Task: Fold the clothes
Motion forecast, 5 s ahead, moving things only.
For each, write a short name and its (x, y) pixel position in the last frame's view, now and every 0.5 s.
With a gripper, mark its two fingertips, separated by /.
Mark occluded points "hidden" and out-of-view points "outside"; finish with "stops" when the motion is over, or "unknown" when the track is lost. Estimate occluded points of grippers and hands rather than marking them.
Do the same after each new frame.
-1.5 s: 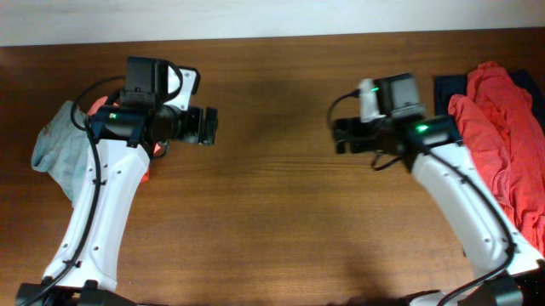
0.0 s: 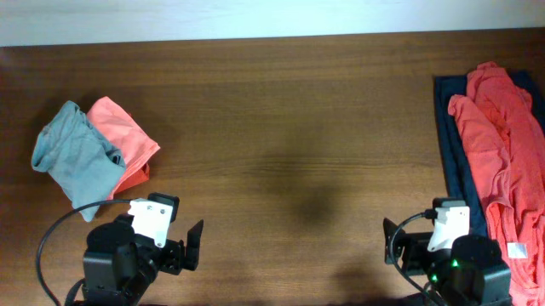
robot's left gripper: (151, 210)/(199, 221) (152, 210)/(199, 221) (152, 210)/(199, 221) (152, 210)/(199, 221) (152, 211)/(199, 222) (145, 224)/(192, 231) (144, 192)/(192, 194) stops
robot's right gripper: (385, 221)/(433, 219) (395, 212)/(440, 215) (382, 185)/(425, 184) stops

